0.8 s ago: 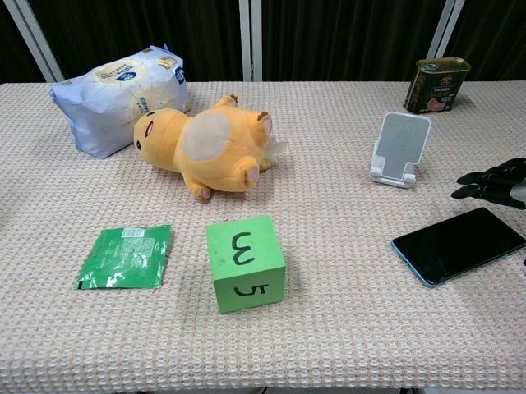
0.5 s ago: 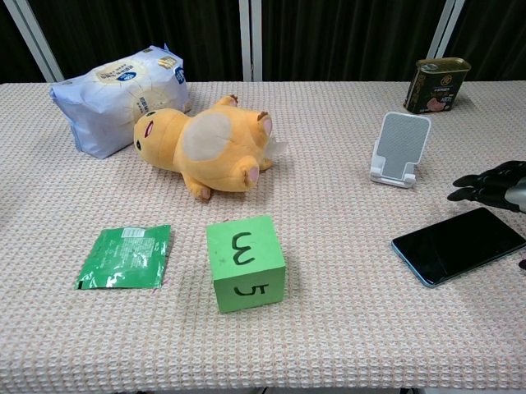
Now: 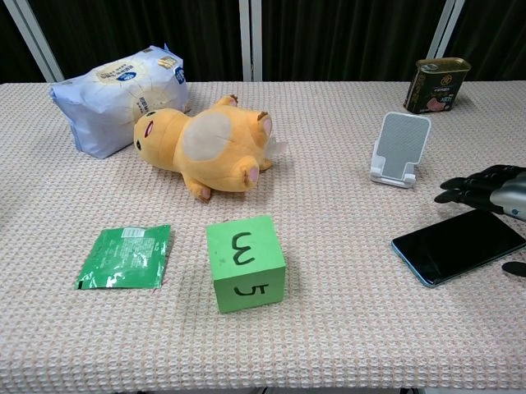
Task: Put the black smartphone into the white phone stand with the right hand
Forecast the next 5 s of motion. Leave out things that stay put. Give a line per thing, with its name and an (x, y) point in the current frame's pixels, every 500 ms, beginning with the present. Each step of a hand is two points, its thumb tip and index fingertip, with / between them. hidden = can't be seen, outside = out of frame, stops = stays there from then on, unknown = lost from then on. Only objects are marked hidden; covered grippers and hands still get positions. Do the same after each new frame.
black smartphone: (459, 245) (459, 245) (464, 247) (459, 246) (458, 243) (459, 147) (457, 74) (453, 82) (441, 85) (421, 93) (408, 100)
white phone stand: (399, 150) (399, 150) (399, 150) (399, 150) (399, 150) (399, 150) (399, 150) (399, 150) (398, 149) (395, 145) (392, 142)
right robot hand: (502, 267)/(435, 199) (499, 267)/(433, 202) (499, 265)/(451, 220) (495, 263)/(446, 216) (494, 261)/(447, 211) (505, 156)/(451, 103) (508, 71)/(445, 24) (491, 69)/(420, 55) (475, 73)/(405, 74) (456, 80)/(388, 84) (443, 87)/(376, 89)

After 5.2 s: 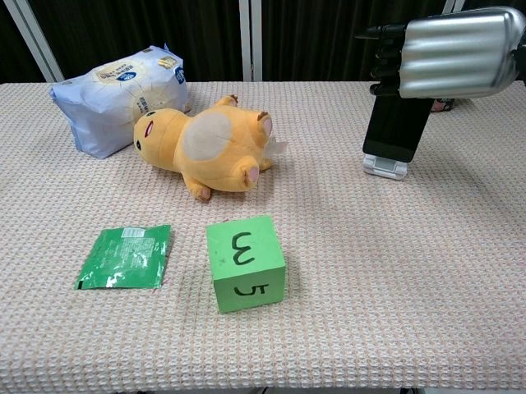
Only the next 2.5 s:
black smartphone: (404, 103) (399, 107) (401, 112) (406, 116) stops
right robot hand: (438, 89)/(372, 90) (433, 95)/(366, 96) (433, 100)/(367, 101) (440, 100)/(366, 105) (450, 99)/(362, 94) outside

